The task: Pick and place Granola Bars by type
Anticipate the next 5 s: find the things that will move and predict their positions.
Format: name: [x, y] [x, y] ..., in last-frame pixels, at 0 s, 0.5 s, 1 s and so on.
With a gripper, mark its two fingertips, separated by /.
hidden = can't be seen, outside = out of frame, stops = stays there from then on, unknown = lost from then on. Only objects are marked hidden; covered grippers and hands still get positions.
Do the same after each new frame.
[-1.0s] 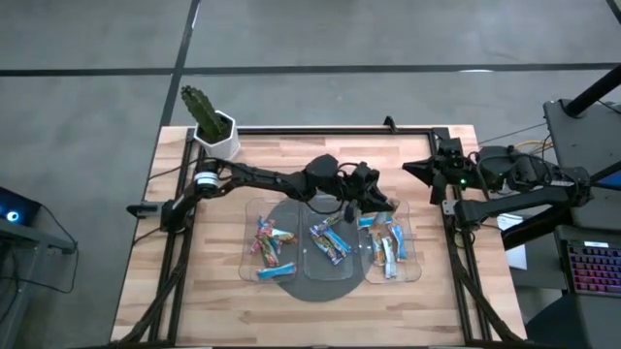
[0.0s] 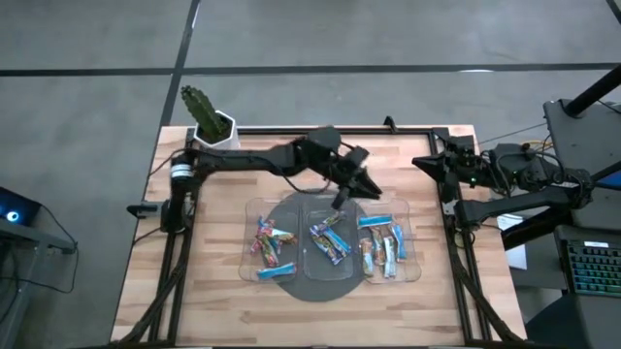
robot's left gripper: [383, 194]/[382, 198] [332, 164]/[332, 164] [264, 158]/[264, 158] [249, 160]/[249, 160] [248, 161]/[248, 161] [239, 165]/[239, 165] [248, 180]/[248, 180] [251, 191]/[251, 191] [253, 199]/[253, 199] [254, 204]/[254, 204] [254, 205]/[254, 205]
robot's right gripper: [412, 161]/[412, 161] [410, 161]/[410, 161] [403, 175]/[403, 175] [400, 179]/[400, 179] [397, 186]/[397, 186] [400, 191]/[400, 191] [394, 198]/[394, 198] [393, 200]/[393, 200] [392, 204]/[392, 204] stops

